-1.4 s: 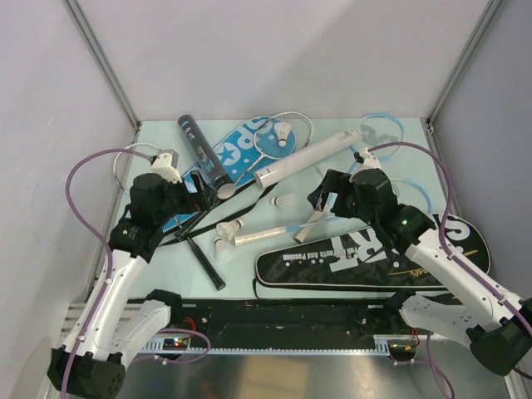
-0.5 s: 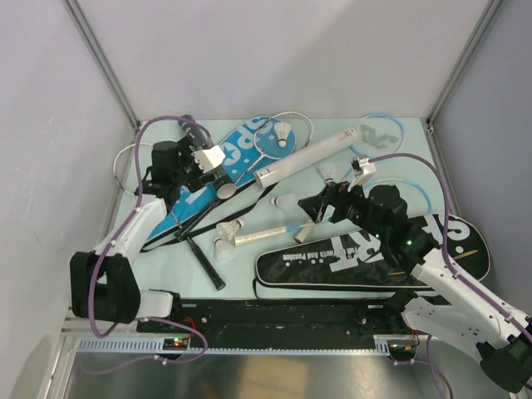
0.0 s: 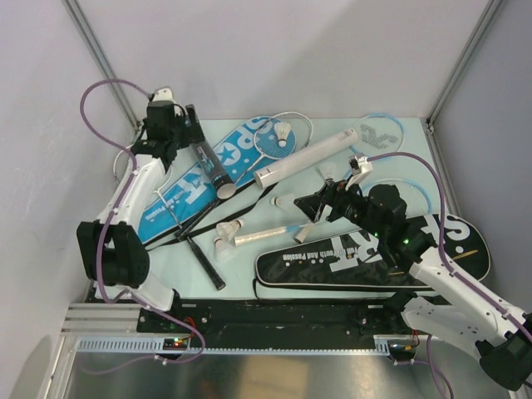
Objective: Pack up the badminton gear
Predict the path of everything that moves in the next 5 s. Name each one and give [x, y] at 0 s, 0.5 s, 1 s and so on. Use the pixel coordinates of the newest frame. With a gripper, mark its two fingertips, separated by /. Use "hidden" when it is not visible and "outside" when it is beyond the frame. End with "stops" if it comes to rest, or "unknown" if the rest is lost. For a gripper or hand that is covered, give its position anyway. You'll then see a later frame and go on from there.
black shuttlecock tube: [206, 156] [204, 157] [203, 158] [202, 159] [212, 161] [219, 164] [219, 169] [216, 171] [211, 172] [210, 170] [215, 172]
clear plastic tube lid: [226, 191] [226, 191] [226, 191] [227, 192] [233, 201] [237, 209] [236, 211] [234, 213] [231, 216] [235, 216] [245, 218]
robot's left gripper: [172, 140]/[199, 132] [194, 173]/[212, 156] [206, 177]/[220, 160] [206, 177]/[215, 165] [210, 174]/[218, 158] [224, 187]/[230, 170] [223, 190]/[228, 173] [223, 191]/[227, 174] [218, 193]/[222, 176] [217, 191]/[221, 174] [224, 194]/[228, 177]
robot's right gripper: [295, 200]/[314, 193] [296, 200]/[315, 193] [295, 201]/[313, 195] [296, 198]/[314, 192] [285, 189]/[299, 181] [251, 202]/[259, 195] [250, 207]/[258, 200] [252, 211]/[260, 203] [242, 216]/[249, 208] [244, 209]/[244, 209] [255, 213]/[255, 213]

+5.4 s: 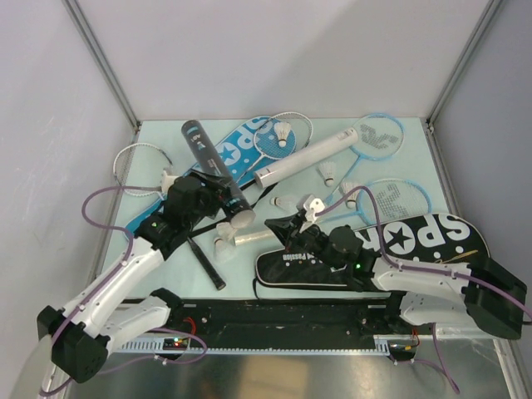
black shuttlecock tube: [217, 174] [208, 175] [205, 179] [201, 184] [203, 188] [198, 188] [194, 188] [196, 193] [191, 192] [182, 185] [190, 187]
clear plastic tube lid: [243, 219] [236, 218] [232, 220] [230, 223] [232, 227] [229, 223] [225, 222] [225, 225] [221, 226] [224, 221] [229, 223]
robot's left gripper: [224, 195]/[230, 179] [209, 194]/[217, 178] [211, 198]/[219, 181] [209, 207]/[218, 190] [206, 206]/[214, 189] [213, 209]/[222, 192] [198, 206]/[208, 189] [201, 212]/[211, 195] [198, 211]/[208, 194] [191, 203]/[199, 184] [196, 206]/[205, 188]
robot's right gripper: [266, 220]/[266, 220] [275, 217]/[278, 214] [252, 215]/[258, 205] [235, 218]/[238, 213] [239, 215]/[239, 215] [251, 223]/[251, 223] [256, 225]/[259, 222] [234, 217]/[239, 206] [229, 221]/[232, 214] [232, 208]/[232, 208] [237, 213]/[237, 213]

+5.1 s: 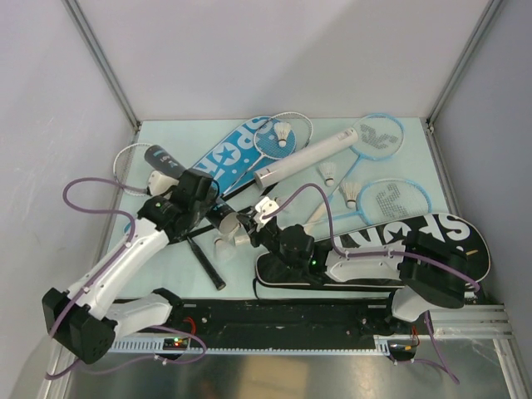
black shuttlecock tube: [192, 189] [180, 187] [173, 182] [173, 176] [184, 180] [194, 184] [197, 189] [194, 191] [180, 186] [176, 188] [176, 191]
clear plastic tube lid: [230, 224] [264, 221] [306, 222] [338, 227] stops
white feather shuttlecock: [351, 194] [351, 194] [351, 194] [351, 194] [351, 194] [351, 194] [351, 194] [351, 194] [351, 197] [352, 199] [330, 196]
robot's left gripper: [198, 207]/[207, 189] [182, 205]/[192, 188] [181, 201]/[194, 185] [171, 197]/[187, 184] [180, 201]/[197, 191] [189, 205]/[206, 197] [191, 206]/[206, 195] [191, 208]/[205, 195] [180, 204]/[191, 188] [178, 206]/[188, 190] [177, 209]/[185, 191]
robot's right gripper: [239, 214]/[239, 214] [256, 219]/[256, 219] [311, 208]/[311, 208] [353, 233]/[354, 234] [346, 189]/[360, 192] [339, 168]/[353, 167] [341, 182]/[353, 179] [344, 184]/[352, 182] [349, 186]/[349, 186] [348, 194]/[351, 193] [340, 176]/[340, 176]

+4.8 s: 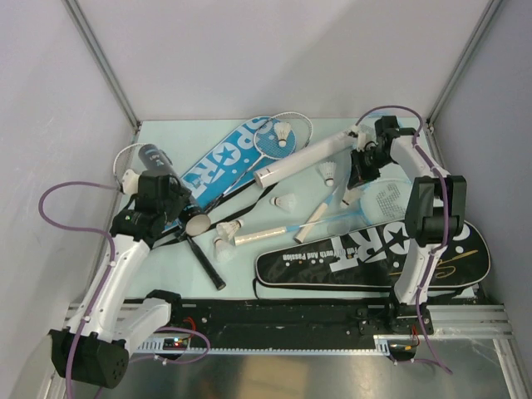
black shuttlecock tube: [174, 190] [180, 194] [185, 198] [185, 198] [186, 199] [189, 204] [189, 207] [171, 199] [147, 200] [132, 211] [129, 213]
white feather shuttlecock: [351, 196] [289, 195] [230, 195] [221, 211] [224, 224] [219, 231] [209, 229] [194, 226] [183, 231] [175, 241] [174, 243]
robot's left gripper: [176, 207]/[186, 190] [185, 209]/[189, 190] [193, 209]/[195, 190] [192, 210]/[193, 190] [192, 212]/[193, 193] [194, 220]/[197, 200] [195, 222]/[199, 202] [173, 206]/[175, 185] [154, 218]/[155, 197] [144, 228]/[146, 207] [142, 231]/[143, 209]
robot's right gripper: [349, 187]/[349, 187] [273, 181]/[273, 181] [230, 207]/[230, 207] [221, 221]/[221, 221] [226, 237]/[226, 237] [222, 245]/[222, 245] [222, 255]/[218, 244] [235, 222]/[241, 209] [237, 202]/[245, 196] [215, 217]/[225, 212] [220, 226]/[229, 221]

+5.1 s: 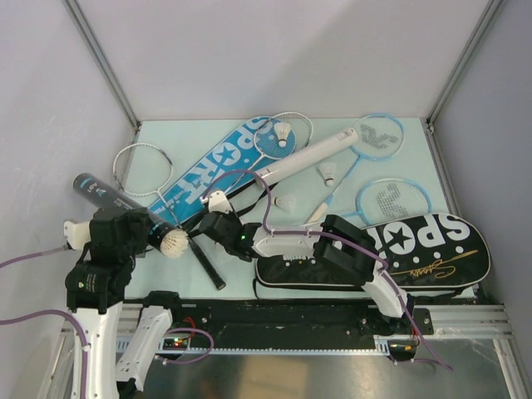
black shuttlecock tube: [129, 214] [139, 214] [152, 214] [164, 210] [171, 211] [173, 211] [171, 210] [170, 209] [173, 210] [178, 213] [185, 212]
white feather shuttlecock: [174, 243] [177, 242] [181, 241] [184, 238] [187, 239] [187, 239] [187, 238] [188, 236] [189, 236] [189, 240] [194, 236]
stacked white feather shuttlecocks: hidden hidden [245, 205] [236, 248] [211, 262] [195, 247] [188, 239] [189, 237] [190, 238] [190, 242] [195, 238]
robot's left gripper: [142, 231]/[143, 209] [144, 231]/[146, 209] [155, 230]/[162, 209] [164, 224]/[173, 204] [171, 225]/[179, 206] [176, 227]/[185, 208] [173, 225]/[182, 206] [173, 224]/[181, 205] [173, 225]/[181, 206] [177, 226]/[185, 207] [180, 230]/[188, 211]
robot's right gripper: [223, 226]/[231, 221] [239, 215]/[239, 215] [249, 192]/[249, 192] [239, 236]/[239, 236] [210, 252]/[210, 252] [193, 239]/[193, 239] [185, 226]/[185, 226] [186, 238]/[191, 225] [199, 246]/[206, 210] [195, 256]/[196, 222] [181, 245]/[182, 222]

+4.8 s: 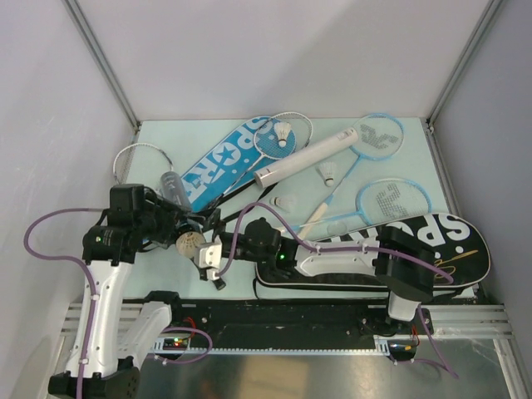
black shuttlecock tube: [181, 214] [192, 206] [204, 197] [216, 187] [220, 190] [220, 188] [204, 188] [190, 192] [189, 196] [184, 191] [180, 187]
white feather shuttlecock: [190, 243] [203, 224] [217, 204] [231, 185] [235, 186] [238, 176] [216, 161] [195, 153] [192, 155] [184, 150] [176, 144]
stacked white feather shuttlecocks: [190, 244] [204, 225] [218, 205] [233, 185] [236, 185] [240, 175] [217, 158] [196, 149] [192, 152] [183, 146] [175, 140]
robot's left gripper: [180, 229]/[188, 210] [177, 234]/[190, 206] [156, 203]/[179, 189] [189, 183]/[212, 206] [205, 181]/[223, 208] [209, 186]/[223, 205] [203, 188]/[220, 204] [183, 184]/[204, 195] [186, 190]/[207, 200] [181, 184]/[203, 194] [180, 181]/[202, 190]
robot's right gripper: [182, 248]/[184, 215] [184, 243]/[185, 222] [206, 214]/[212, 191] [218, 194]/[228, 173] [219, 196]/[227, 174] [227, 192]/[234, 169] [258, 149]/[272, 123] [272, 94]/[291, 96] [274, 131]/[288, 135] [275, 131]/[289, 135] [276, 136]/[289, 140]

